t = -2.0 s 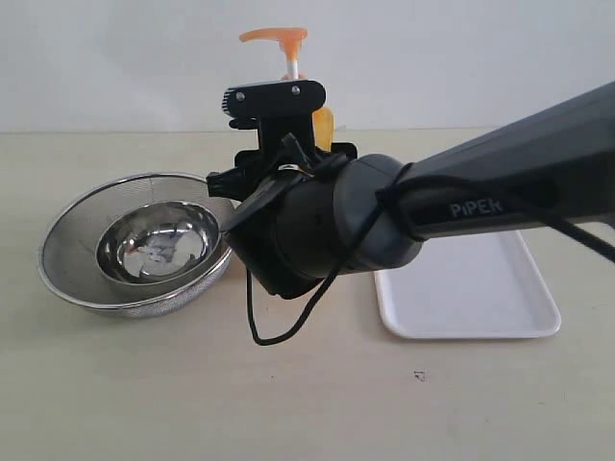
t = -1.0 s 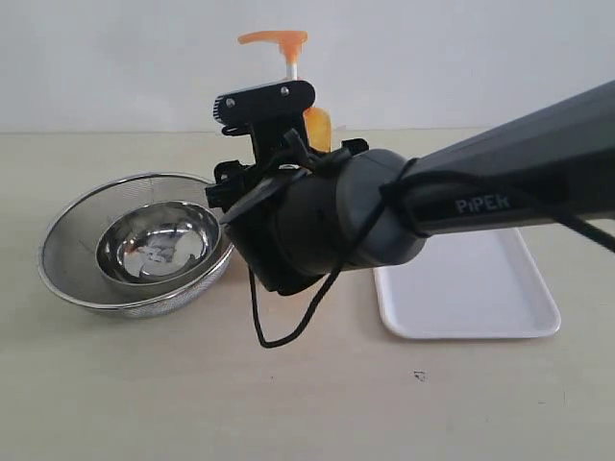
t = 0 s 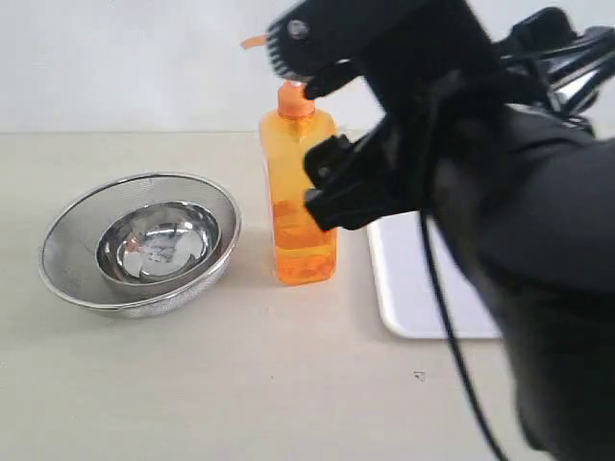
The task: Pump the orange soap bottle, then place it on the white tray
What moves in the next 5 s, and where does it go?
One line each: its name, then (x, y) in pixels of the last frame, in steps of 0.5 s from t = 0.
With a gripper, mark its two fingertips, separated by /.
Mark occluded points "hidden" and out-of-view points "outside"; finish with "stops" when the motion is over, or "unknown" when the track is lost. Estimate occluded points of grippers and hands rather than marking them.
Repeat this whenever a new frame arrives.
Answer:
robot's left gripper: outside outside outside outside (25, 104)/(30, 106) (161, 125)/(163, 128) (222, 133)/(224, 135) (217, 123)/(219, 125) (237, 127)/(239, 128) (245, 116)/(247, 117) (262, 128)/(264, 129)
robot's right gripper: (369, 139)/(510, 57) (425, 143)/(578, 65) (419, 122)/(583, 88) (448, 119)/(459, 116) (381, 140)/(383, 139) (368, 159)/(369, 159) (410, 152)/(411, 152) (352, 152)/(353, 152) (355, 150)/(355, 150) (354, 155)/(355, 155) (346, 157)/(346, 157)

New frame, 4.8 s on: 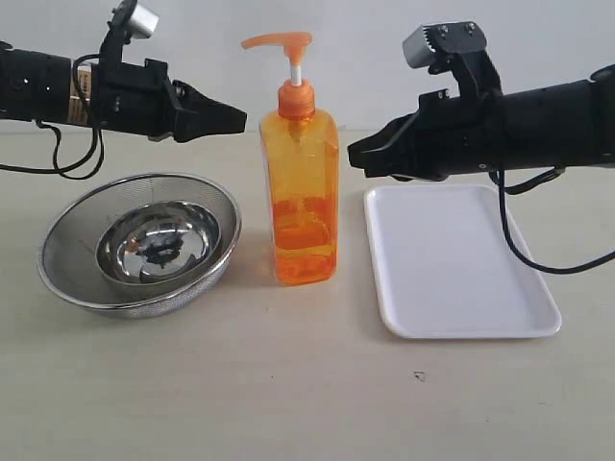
orange soap pump bottle: (299, 180) (295, 177) (293, 178) (293, 178) (283, 179) (322, 182) (341, 184) (344, 195) stops
white rectangular tray: (459, 261) (459, 261) (459, 261) (459, 261) (459, 261) (459, 261) (473, 261) stops
robot's left gripper: (249, 122)/(251, 123) (264, 129)/(266, 130) (267, 126)/(269, 127) (269, 127)/(270, 128) (281, 118)/(282, 119) (312, 133)/(313, 135) (306, 143)/(307, 144) (275, 124)/(276, 125) (258, 124)/(259, 125) (253, 176)/(254, 178) (269, 188)/(271, 190)
robot's right gripper: (353, 155)/(353, 155) (321, 171)/(321, 171) (314, 178)/(314, 178) (324, 163)/(324, 163) (307, 157)/(307, 157) (279, 171)/(279, 171) (270, 178)/(271, 178) (253, 161)/(253, 161) (415, 177)/(416, 177) (462, 183)/(464, 181) (454, 163)/(454, 163)

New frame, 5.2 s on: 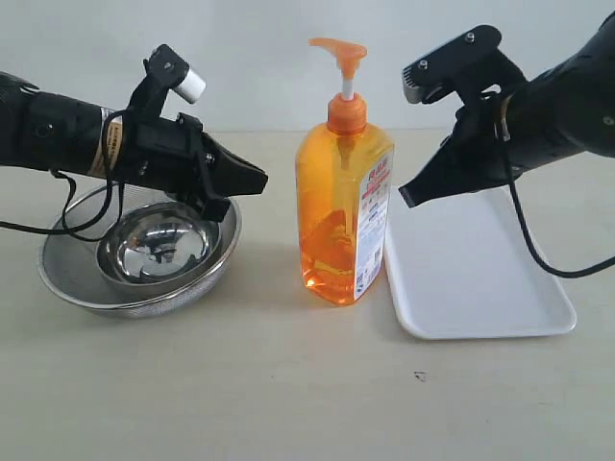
orange soap pump bottle: (344, 195) (344, 195) (344, 195) (344, 195) (344, 195) (342, 188) (340, 185) (339, 186) (333, 188) (325, 191) (325, 191)
robot's left gripper: (266, 182)/(268, 184) (283, 177)/(284, 179) (291, 186)/(293, 188) (290, 187)/(291, 189) (296, 169)/(298, 171) (302, 181)/(303, 183) (311, 188)/(312, 190) (277, 151)/(279, 153) (237, 136)/(239, 138) (233, 135)/(235, 137) (245, 146)/(247, 149)
robot's right gripper: (443, 169)/(443, 169) (425, 173)/(425, 173) (401, 160)/(401, 160) (399, 137)/(399, 137) (394, 158)/(394, 158) (378, 135)/(378, 135) (375, 155)/(375, 155) (393, 162)/(393, 162) (373, 189)/(423, 158) (369, 237)/(439, 195) (345, 237)/(391, 174)

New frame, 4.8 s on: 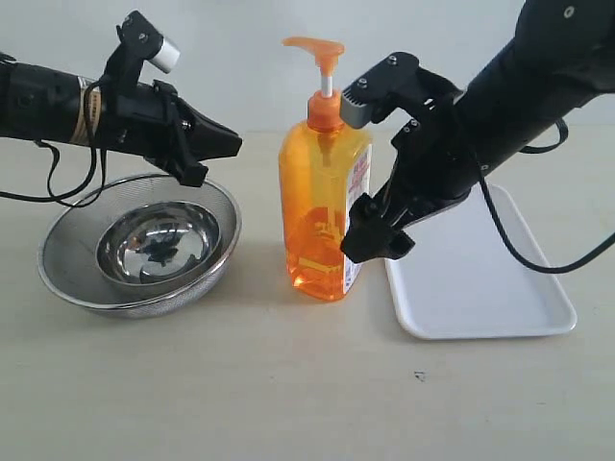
orange soap pump bottle: (325, 191) (325, 191) (325, 191) (325, 192) (327, 193) (330, 194) (332, 196) (330, 183) (335, 168) (347, 155) (370, 155)
robot's left gripper: (243, 145)/(244, 148) (248, 143)/(250, 145) (266, 160)/(267, 162) (292, 162)/(293, 164) (301, 166)/(302, 168) (304, 168)/(306, 170) (305, 168)/(306, 170) (301, 144)/(302, 146) (303, 141)/(304, 144) (315, 126)/(317, 128) (339, 131)/(341, 134)
robot's right gripper: (346, 248)/(398, 192) (344, 226)/(391, 161) (323, 205)/(368, 137) (314, 205)/(358, 137) (310, 200)/(361, 138) (312, 197)/(354, 145) (309, 192)/(351, 139) (306, 177)/(348, 125) (308, 155)/(352, 102) (313, 149)/(359, 97) (329, 153)/(375, 100)

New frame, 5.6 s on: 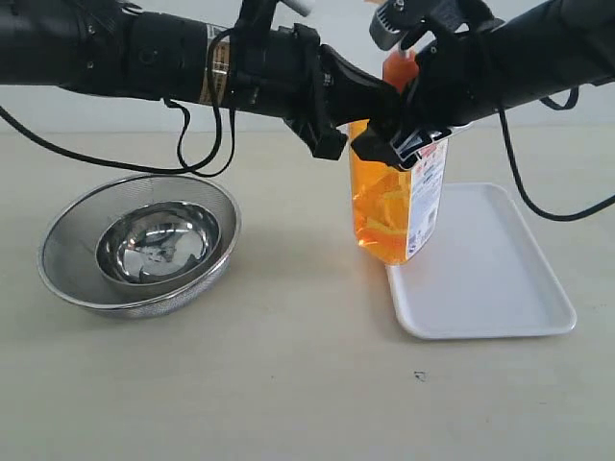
orange soap pump bottle: (399, 154) (423, 155) (441, 175) (445, 174) (447, 173) (452, 169) (458, 166) (457, 169) (458, 171) (460, 172) (463, 173)
robot's left gripper: (399, 105)/(401, 107) (435, 113)/(437, 116) (451, 128)/(452, 131) (452, 128)/(454, 131) (453, 127)/(454, 129) (445, 122)/(447, 124) (382, 73)/(383, 74) (317, 128)/(318, 129) (297, 121)/(299, 123) (297, 120)/(299, 122) (285, 116)/(286, 117)
robot's right gripper: (357, 142)/(406, 95) (381, 143)/(428, 95) (402, 161)/(451, 118) (404, 161)/(453, 118) (406, 160)/(457, 119) (411, 157)/(465, 118) (416, 151)/(472, 114) (415, 153)/(471, 119) (416, 152)/(474, 122) (423, 148)/(497, 110) (433, 130)/(510, 88)

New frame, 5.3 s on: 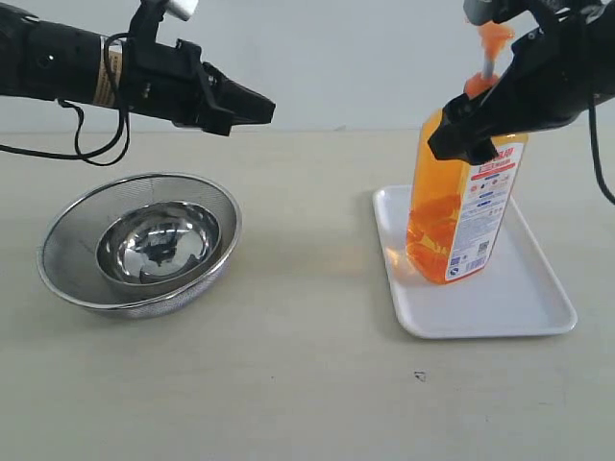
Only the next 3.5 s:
robot's left gripper: (277, 113)/(278, 115) (275, 113)/(277, 114) (274, 113)/(276, 114) (275, 113)/(276, 114) (275, 113)/(277, 114) (290, 110)/(292, 112) (340, 134)/(342, 135) (380, 107)/(381, 108)
robot's right gripper: (433, 148)/(508, 106) (442, 151)/(518, 107) (469, 191)/(543, 144) (476, 251)/(540, 205) (521, 237)/(549, 220) (533, 263)/(533, 263) (568, 222)/(568, 222) (540, 168)/(540, 168)

